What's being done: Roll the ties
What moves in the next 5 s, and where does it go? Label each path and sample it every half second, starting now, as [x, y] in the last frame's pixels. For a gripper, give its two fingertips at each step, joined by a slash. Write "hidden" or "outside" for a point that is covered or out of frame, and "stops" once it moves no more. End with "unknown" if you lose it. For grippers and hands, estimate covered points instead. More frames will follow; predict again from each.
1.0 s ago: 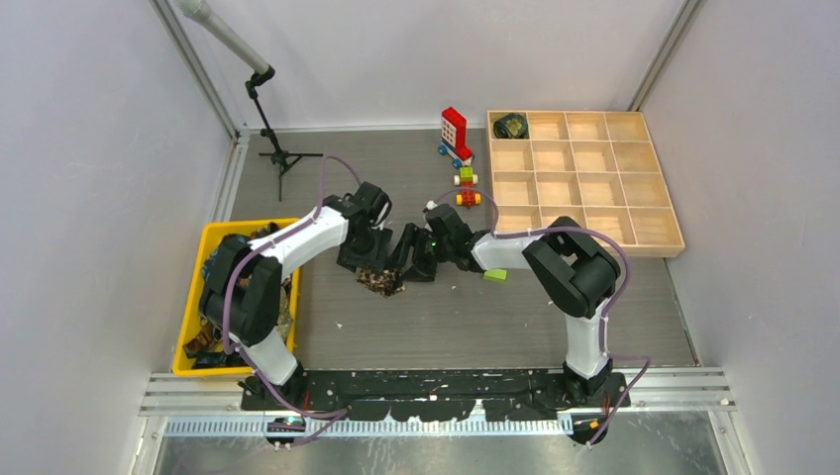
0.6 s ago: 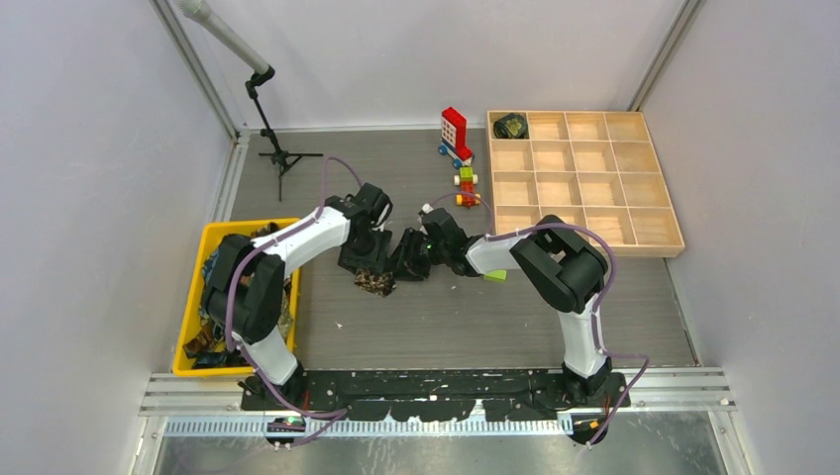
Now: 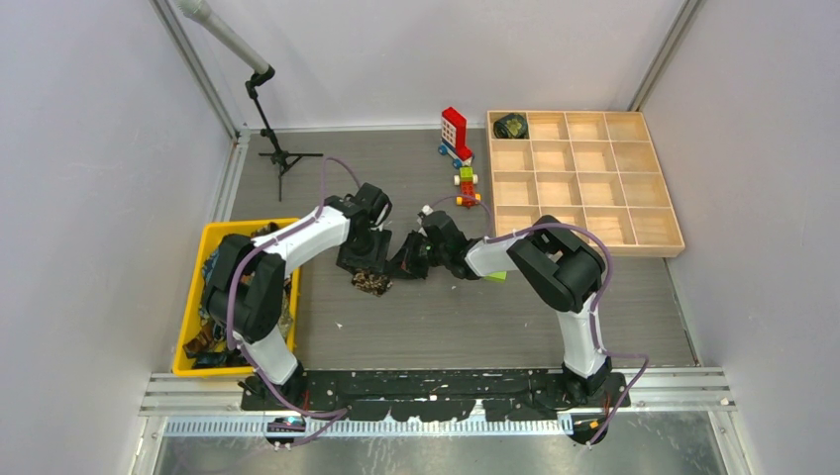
brown patterned tie: [371, 281] [381, 265] [390, 250] [418, 209] [491, 157] [539, 133] [558, 123] [554, 124] stops
robot's left gripper: [356, 272]/[378, 276] [342, 261]/[372, 265] [316, 261]/[349, 265] [291, 268]/[335, 270] [282, 280]/[326, 277] stops
robot's right gripper: [383, 273]/[384, 274] [385, 274]/[386, 275] [396, 259]/[396, 259] [430, 210]/[431, 210] [503, 158]/[504, 159] [553, 138]/[553, 139] [566, 127]/[567, 127] [560, 130]/[560, 130] [551, 125]/[558, 134] [547, 108]/[563, 126] [547, 70]/[570, 90]

